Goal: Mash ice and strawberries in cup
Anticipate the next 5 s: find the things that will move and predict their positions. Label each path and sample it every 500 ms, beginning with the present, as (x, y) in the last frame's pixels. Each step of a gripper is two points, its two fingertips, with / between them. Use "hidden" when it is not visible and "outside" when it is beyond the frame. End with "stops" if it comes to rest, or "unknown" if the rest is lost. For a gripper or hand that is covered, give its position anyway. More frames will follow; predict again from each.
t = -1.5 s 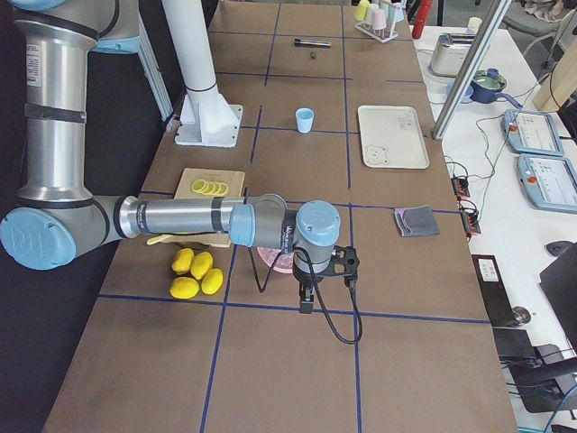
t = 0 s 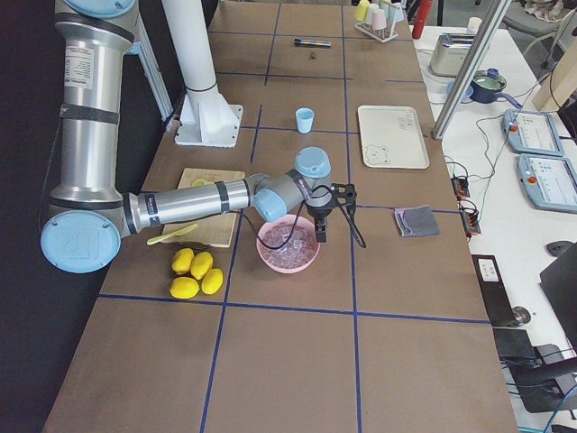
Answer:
clear ice cube: (295, 251) (295, 251) (295, 251) (295, 251) (296, 249) (297, 244) (319, 217) (324, 185) (319, 152) (315, 119) (308, 112)
robot's right gripper: (322, 215)/(323, 240) (312, 223)/(311, 246) (299, 231)/(299, 252) (295, 236)/(296, 254) (296, 238)/(296, 250) (299, 239)/(300, 245) (322, 213)/(322, 219) (330, 173)/(331, 178) (326, 135)/(327, 140) (316, 113)/(316, 116) (305, 107)/(305, 110)

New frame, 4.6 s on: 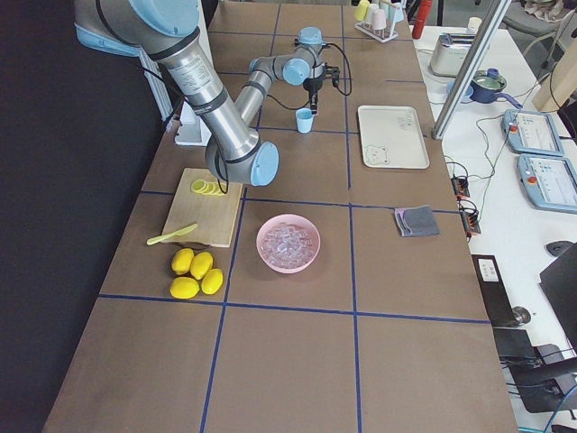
clear ice cube: (314, 113) (307, 112) (302, 111) hidden hidden hidden hidden hidden hidden hidden hidden
robot's right gripper: (314, 110)/(314, 114) (304, 108)/(303, 111) (303, 105)/(302, 113) (307, 101)/(306, 114) (314, 111)/(315, 126) (313, 143)/(320, 159) (303, 187)/(314, 206) (286, 218)/(299, 238) (285, 229)/(297, 247) (286, 224)/(296, 240) (283, 227)/(291, 242)

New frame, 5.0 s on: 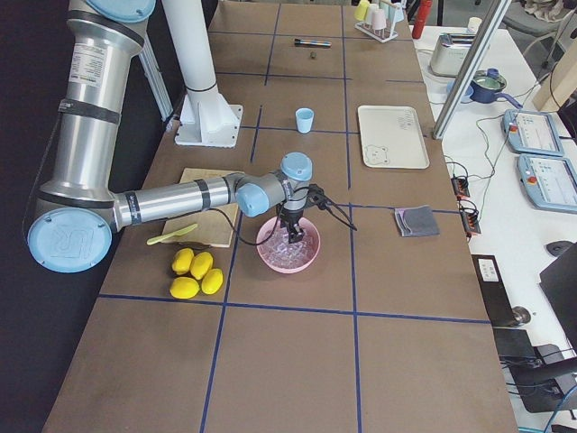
clear ice cube: (290, 244) (290, 244) (299, 227) (314, 201) (328, 174) (321, 141) (311, 113) (305, 112) (301, 112) hidden hidden
robot's right gripper: (283, 227)/(291, 242) (282, 233)/(289, 245) (283, 237)/(286, 242) (293, 228)/(296, 233) (324, 179)/(325, 184) (323, 132)/(324, 136) (311, 109)/(311, 112) (304, 107)/(304, 110) (302, 107)/(302, 114) (303, 101)/(302, 113) (309, 106)/(309, 119)

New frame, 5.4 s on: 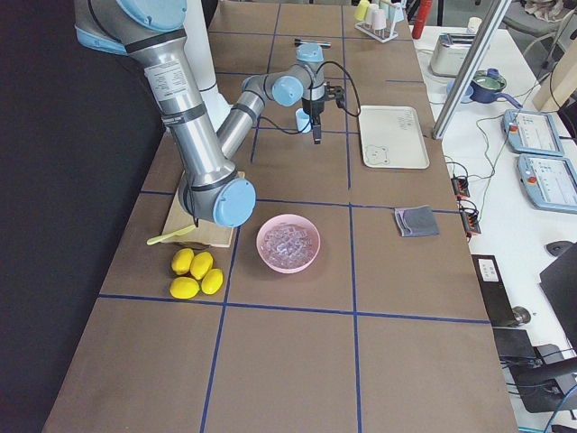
clear ice cube: (287, 254) (287, 254) (287, 254) (287, 254) (287, 254) (287, 254) (289, 248) (292, 239) (310, 201) (321, 157) (315, 121)
robot's right gripper: (315, 129)/(318, 145) (317, 180)/(324, 200) (296, 224)/(308, 245) (283, 233)/(296, 253) (275, 238)/(288, 256) (274, 244)/(285, 260) (277, 247)/(281, 253) (282, 237)/(286, 242) (309, 201)/(311, 207) (320, 150)/(321, 155) (314, 118)/(313, 122)

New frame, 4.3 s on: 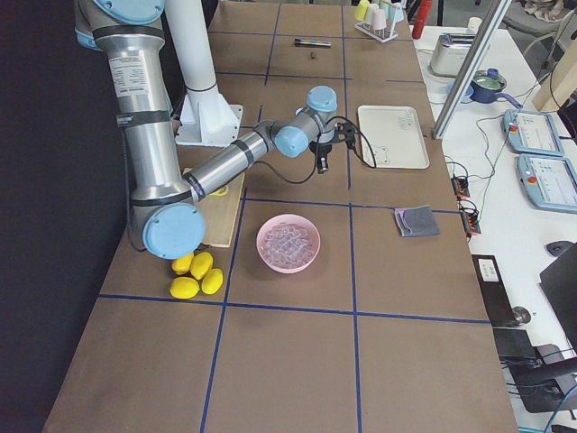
clear ice cube: (323, 171) (317, 135) (310, 117) (303, 111) hidden hidden hidden hidden hidden hidden hidden
robot's left gripper: outside/(313, 2) outside/(313, 2) outside/(313, 2) outside/(313, 2) outside/(313, 2) outside/(313, 3) outside/(315, 2) outside/(320, 2) outside/(326, 2) outside/(329, 2) (330, 10)/(325, 17)
robot's right gripper: (320, 167)/(321, 173) (317, 128)/(318, 133) (306, 111)/(306, 115) (304, 109)/(303, 113) (305, 107)/(304, 112) (309, 102)/(307, 114) (334, 111)/(334, 126) (358, 149)/(364, 168) (351, 206)/(363, 231) (307, 265)/(314, 296) (295, 275)/(300, 307)

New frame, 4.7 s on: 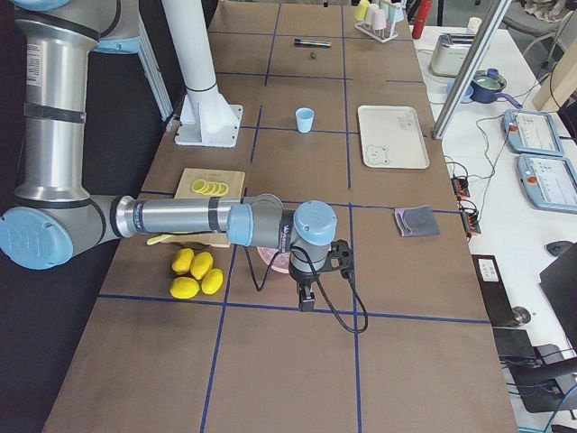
red strawberry: (313, 55) (313, 55) (313, 55) (313, 55) (313, 55) (313, 54) (314, 60) (314, 67) (314, 75) (310, 88) (305, 103)
robot's left gripper: outside/(328, 6) (327, 20)/(322, 27) (321, 36)/(317, 45) (317, 46)/(314, 54) (318, 49)/(314, 56) (317, 53)/(315, 56) (321, 52)/(320, 55) (329, 51)/(328, 54) (320, 68)/(320, 72) (310, 89)/(310, 94) (305, 98)/(306, 103)

